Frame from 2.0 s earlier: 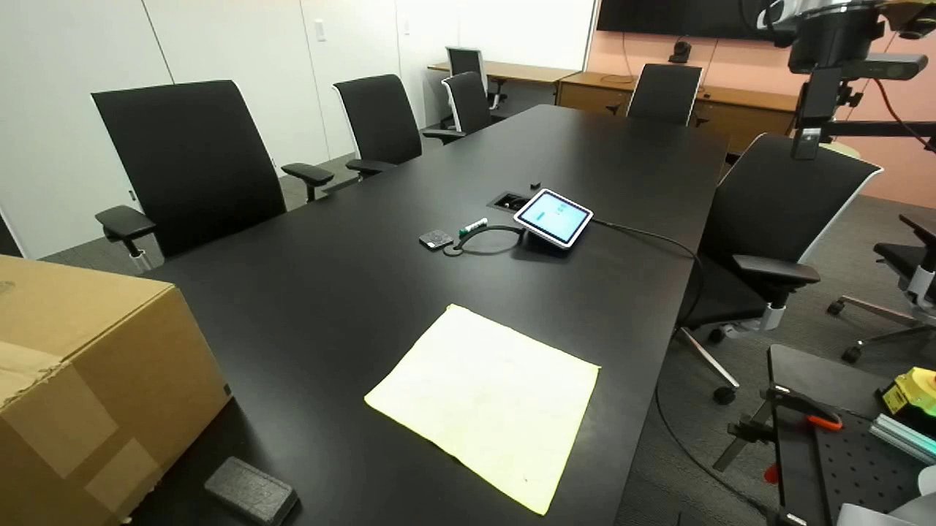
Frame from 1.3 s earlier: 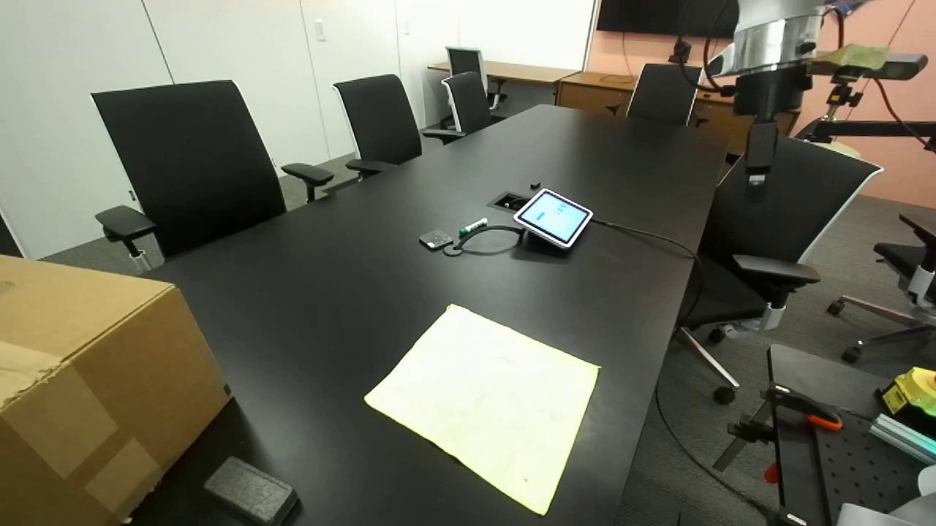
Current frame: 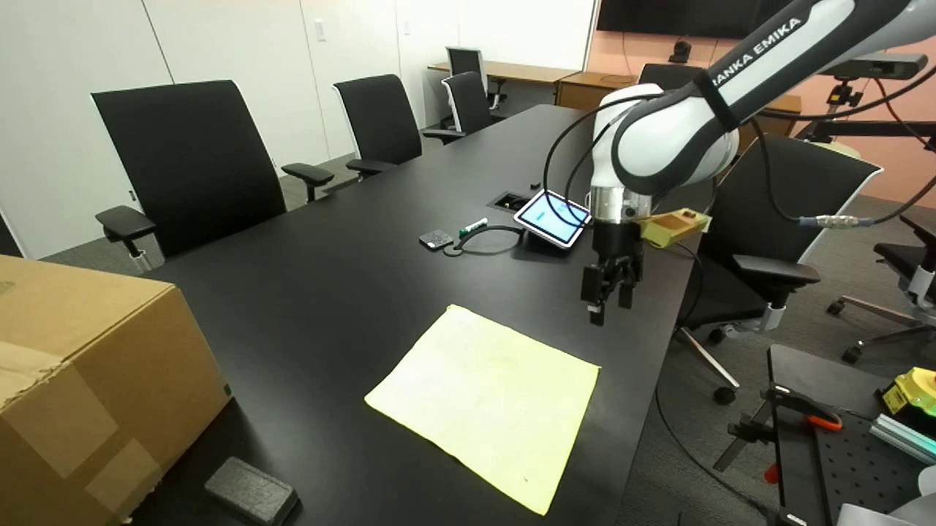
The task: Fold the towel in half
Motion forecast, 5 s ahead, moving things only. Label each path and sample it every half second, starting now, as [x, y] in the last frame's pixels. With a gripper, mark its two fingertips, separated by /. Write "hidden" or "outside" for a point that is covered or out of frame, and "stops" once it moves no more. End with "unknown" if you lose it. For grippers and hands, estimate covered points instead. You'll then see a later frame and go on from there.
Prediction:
gripper: [624, 307]/[599, 323] [613, 351]/[582, 370] [613, 357]/[578, 373] [614, 359]/[578, 375] [611, 374]/[575, 390] [611, 373]/[575, 388] [606, 369]/[568, 382] [603, 373]/[564, 383] [591, 375]/[567, 380] [586, 373]/[569, 377] [583, 375]/[580, 376]

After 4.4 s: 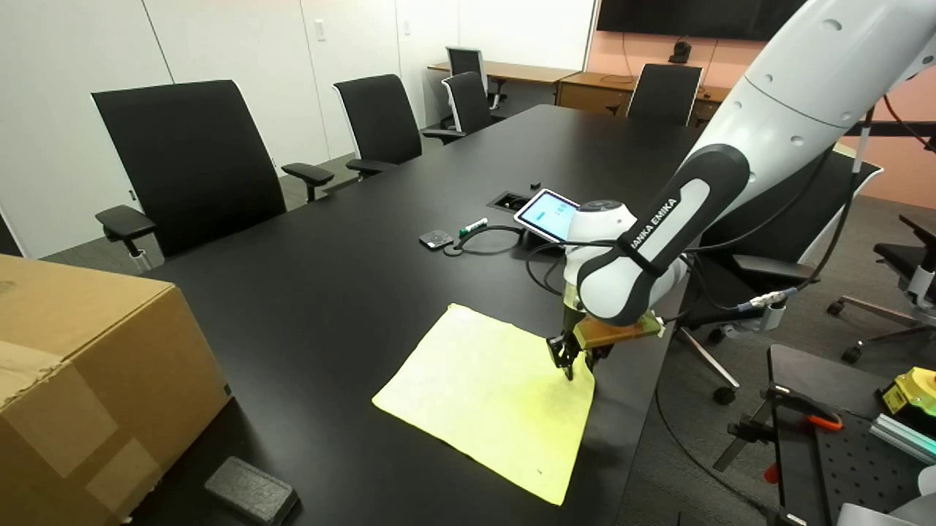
yellow towel: [494, 396] [498, 396] [502, 393] [506, 390] [504, 390] [502, 387] [499, 386] [489, 379] [483, 378] [477, 376] [470, 363]
gripper: [587, 373]/[569, 377] [582, 375]/[579, 375] [587, 368]/[584, 368] [586, 351]/[584, 352] [569, 337]/[566, 338] [556, 319]/[554, 320] [545, 316]/[543, 317] [516, 300]/[513, 301] [486, 318]/[483, 318] [477, 311]/[475, 312] [488, 295]/[480, 297]

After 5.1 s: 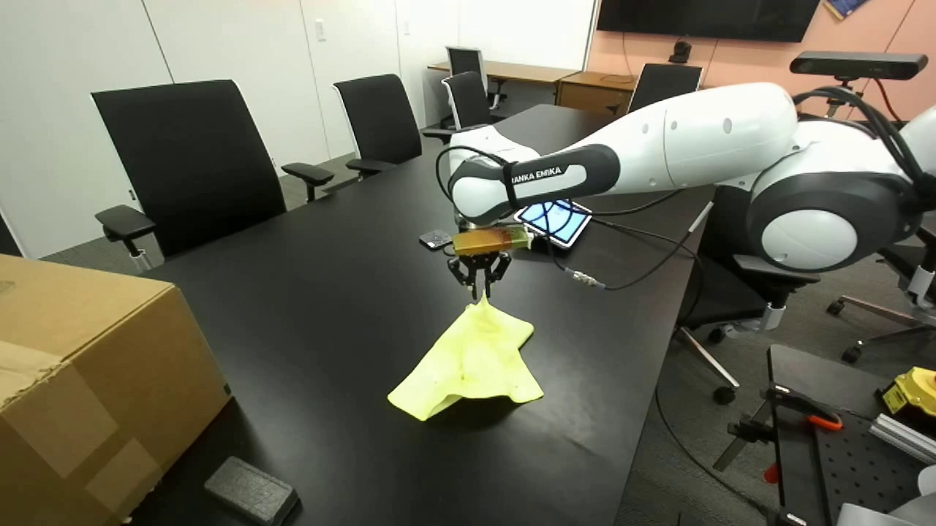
gripper: [489, 295]/[478, 296] [496, 288]/[464, 294] [500, 290]/[468, 304] [505, 320]/[479, 341] [534, 359]/[516, 387] [571, 380]/[561, 413] [566, 382]/[558, 418] [551, 383]/[557, 423] [535, 364]/[546, 405] [520, 363]/[522, 404] [518, 363]/[516, 403]

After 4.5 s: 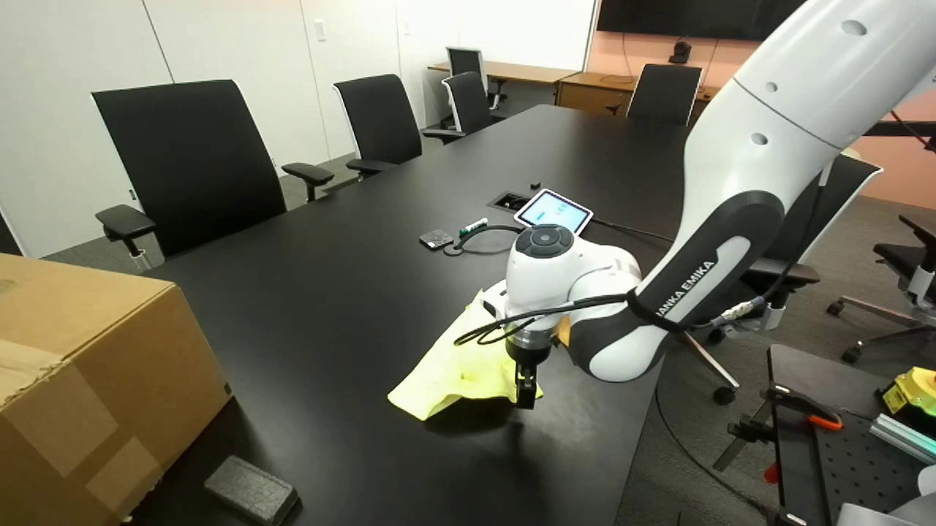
gripper: [520, 362]/[522, 404] [518, 363]/[516, 403] [519, 359]/[514, 398] [523, 363]/[516, 400] [524, 375]/[518, 404] [528, 379]/[522, 399] [527, 389]/[526, 392] [530, 391]/[529, 394] [521, 369]/[521, 371] [507, 337]/[507, 339] [478, 313]/[478, 314]

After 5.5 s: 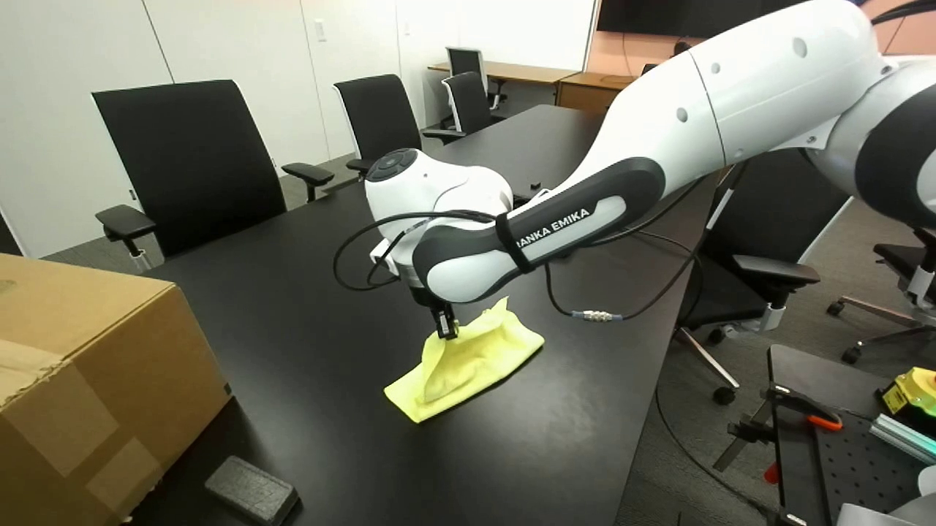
yellow towel: [464, 361] [461, 366] [459, 367] [448, 373] [440, 378] [434, 377] stops
gripper: [452, 332]/[452, 334] [448, 351]/[449, 353] [454, 331]/[455, 333] [429, 343]/[429, 347] [400, 356]/[399, 359] [392, 356]/[383, 367] [408, 322]/[384, 348] [471, 269]/[446, 292] [513, 235]/[488, 255] [556, 210]/[529, 228] [611, 185]/[591, 199]

